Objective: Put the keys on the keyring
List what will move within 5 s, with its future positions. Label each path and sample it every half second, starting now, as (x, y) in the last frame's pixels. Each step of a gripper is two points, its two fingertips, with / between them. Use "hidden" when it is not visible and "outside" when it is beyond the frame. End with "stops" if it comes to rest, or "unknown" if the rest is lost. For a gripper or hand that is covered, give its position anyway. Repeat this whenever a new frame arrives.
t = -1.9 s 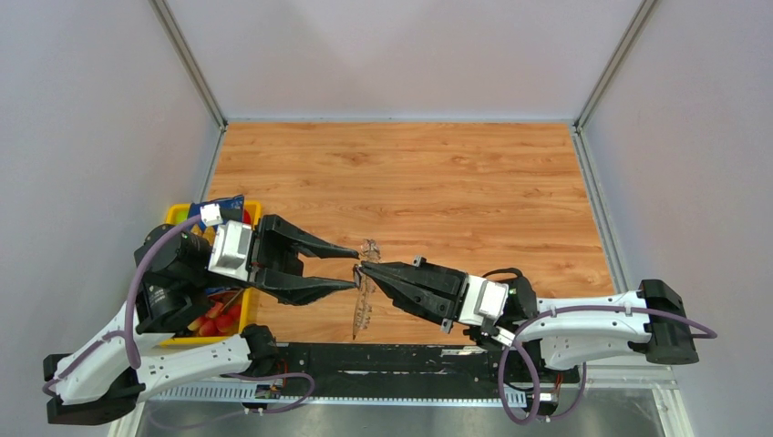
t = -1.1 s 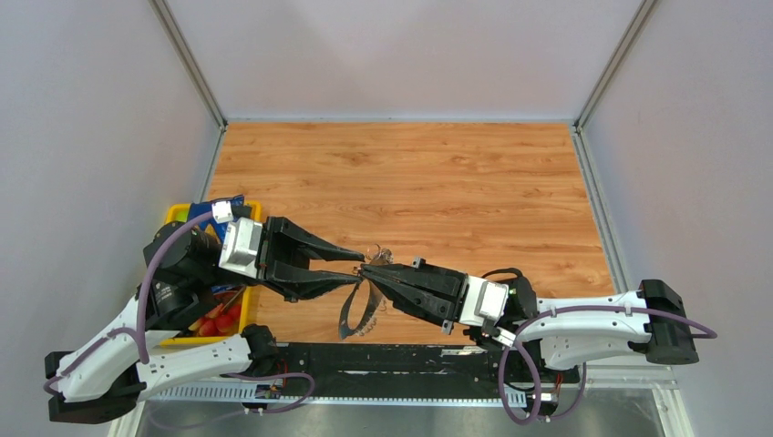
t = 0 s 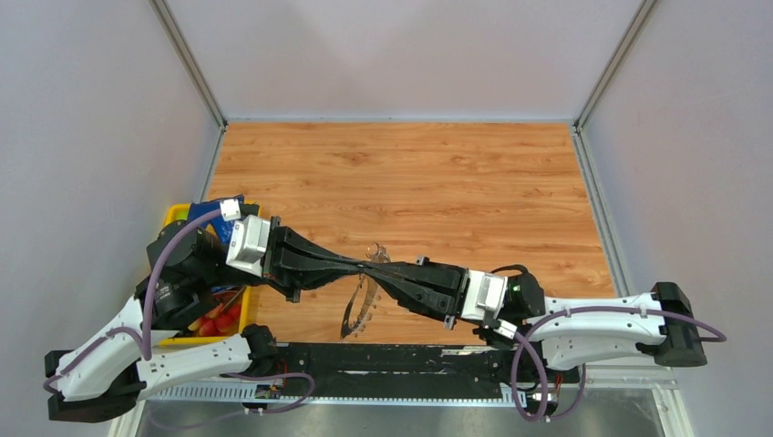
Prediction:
large metal keyring plate with small rings: (364, 292) (373, 289) (374, 299) (375, 309) (372, 315) (370, 314) (367, 315) (375, 308) (374, 299) stops
key with black tag: hidden (366, 276) (365, 288) (363, 299) (361, 304) (360, 307) (360, 307) (366, 297) (367, 289) (376, 292) (369, 280)
robot's left gripper: (366, 265)/(366, 265) (373, 265)/(373, 265) (379, 279)/(379, 279) (372, 296)/(372, 296) (369, 300)/(369, 300) (368, 300)/(368, 300) (367, 300)/(367, 300) (357, 285)/(356, 299) (366, 276)/(366, 291) (370, 281)/(370, 281) (371, 278)/(371, 278)
robot's right gripper: (363, 266)/(364, 264) (386, 264)/(394, 240) (390, 283)/(394, 267) (386, 299)/(387, 290) (378, 300)/(379, 292) (370, 299)/(370, 294) (369, 296)/(369, 296) (378, 285)/(378, 285) (378, 278)/(378, 278) (378, 274)/(378, 274) (373, 270)/(373, 270)

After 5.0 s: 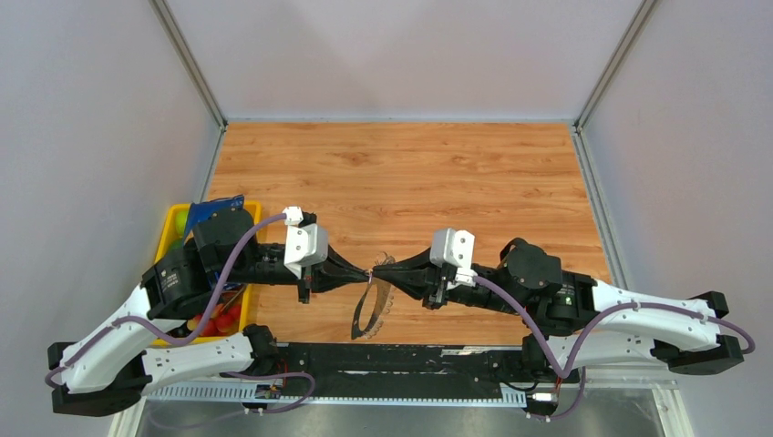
large metal keyring plate with small rings: (374, 299) (378, 293) (374, 290) (374, 287) (373, 285) (368, 288) (362, 288) (367, 286) (369, 286) (368, 292) (376, 311)
key with black tag: (368, 279) (370, 277) (369, 275) (366, 273) (363, 272) (362, 273) (359, 275) (359, 275) (360, 274) (361, 282) (371, 299)
robot's left gripper: (371, 278)/(371, 278) (372, 273)/(372, 273) (372, 272)/(372, 272) (368, 265)/(368, 276) (359, 249)/(361, 267) (362, 251)/(364, 268) (360, 258)/(361, 268) (362, 263)/(363, 271) (364, 268)/(364, 268) (366, 272)/(366, 272) (374, 292)/(374, 292)
robot's right gripper: (373, 270)/(373, 270) (376, 261)/(376, 261) (375, 256)/(375, 256) (374, 253)/(374, 253) (372, 258)/(372, 258) (372, 261)/(372, 261) (367, 260)/(367, 260) (368, 259)/(368, 259) (366, 260)/(366, 260) (372, 267)/(376, 255) (397, 292)/(401, 271)

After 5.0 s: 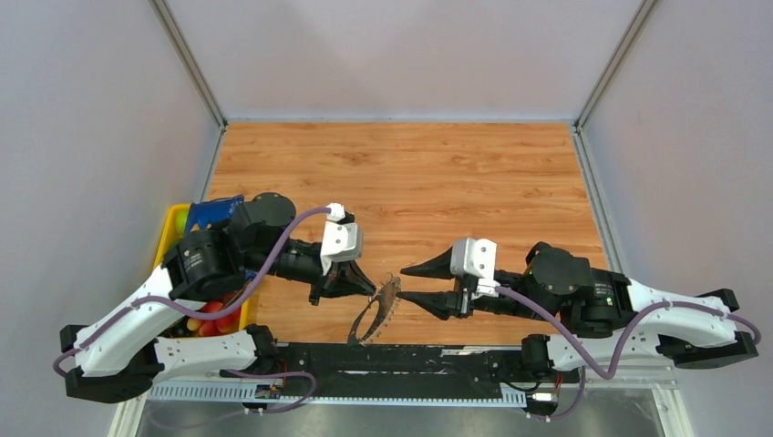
large metal keyring plate with small rings: (376, 311) (373, 309) (376, 312) (379, 316) (377, 312) (378, 306) (382, 304) (378, 304) (379, 299) (378, 300) (376, 289)
key with black tag: (371, 299) (367, 302) (368, 302) (369, 303) (367, 301) (371, 293) (373, 290) (367, 290) (369, 288) (370, 285) (371, 278)
robot's left gripper: (374, 292)/(374, 292) (375, 295)/(375, 295) (375, 296)/(375, 296) (375, 297)/(375, 297) (372, 295)/(372, 295) (363, 278)/(362, 295) (368, 278)/(368, 289) (369, 281)/(369, 285) (369, 281)/(369, 281) (371, 279)/(371, 279) (372, 274)/(372, 274)
robot's right gripper: (397, 292)/(401, 271) (383, 304)/(385, 290) (379, 299)/(381, 285) (376, 292)/(376, 291) (374, 290)/(374, 290) (375, 283)/(375, 283) (376, 279)/(376, 279) (376, 277)/(376, 277) (374, 278)/(374, 278) (378, 270)/(378, 270) (377, 259)/(377, 259)

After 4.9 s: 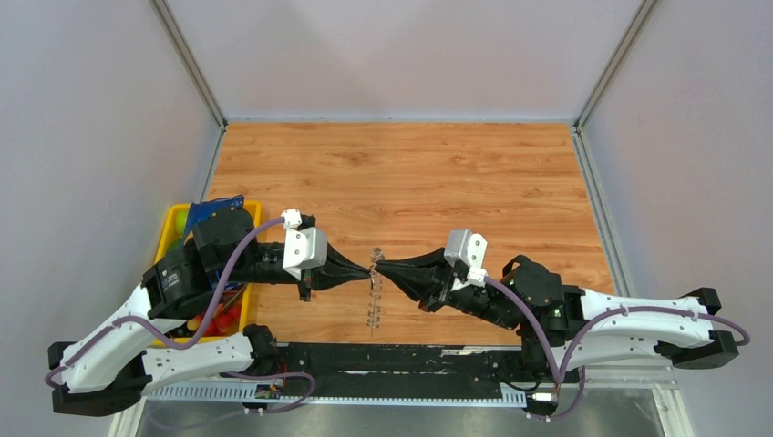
large metal keyring plate with small rings: (376, 291) (379, 285) (380, 277) (365, 260) (359, 250) (360, 250) (364, 254) (372, 246) hidden hidden (366, 240)
key with black tag: (371, 280) (371, 271) (370, 262) (360, 251) (357, 246) (354, 245) (357, 244) hidden hidden hidden hidden
robot's left gripper: (372, 276)/(372, 276) (369, 264)/(370, 283) (354, 248)/(360, 275) (360, 245)/(369, 269) (356, 243)/(367, 263) (357, 254)/(359, 258) (358, 254)/(358, 254) (364, 246)/(364, 246) (371, 240)/(371, 240) (356, 236)/(356, 236) (374, 237)/(377, 239)
robot's right gripper: (377, 263)/(377, 263) (376, 254)/(376, 254) (373, 246)/(373, 246) (362, 232)/(362, 232) (360, 226)/(360, 226) (363, 223)/(363, 223) (373, 223)/(373, 223) (404, 233)/(422, 223) (425, 266)/(452, 255) (425, 288)/(450, 276) (433, 291)/(458, 278)

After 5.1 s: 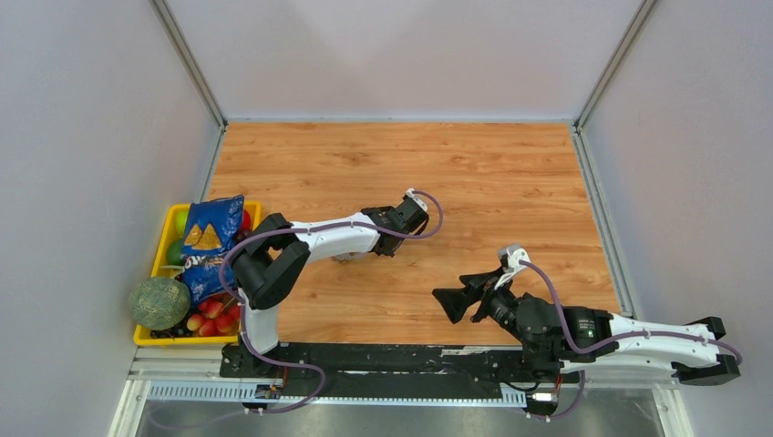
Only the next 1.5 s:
robot's left gripper: (377, 239)/(382, 242) (397, 240)/(407, 247) (394, 206)/(416, 220) (356, 205)/(386, 229)
robot's right gripper: (435, 291)/(460, 278) (436, 294)/(464, 280) (429, 286)/(461, 271) (402, 265)/(441, 249)

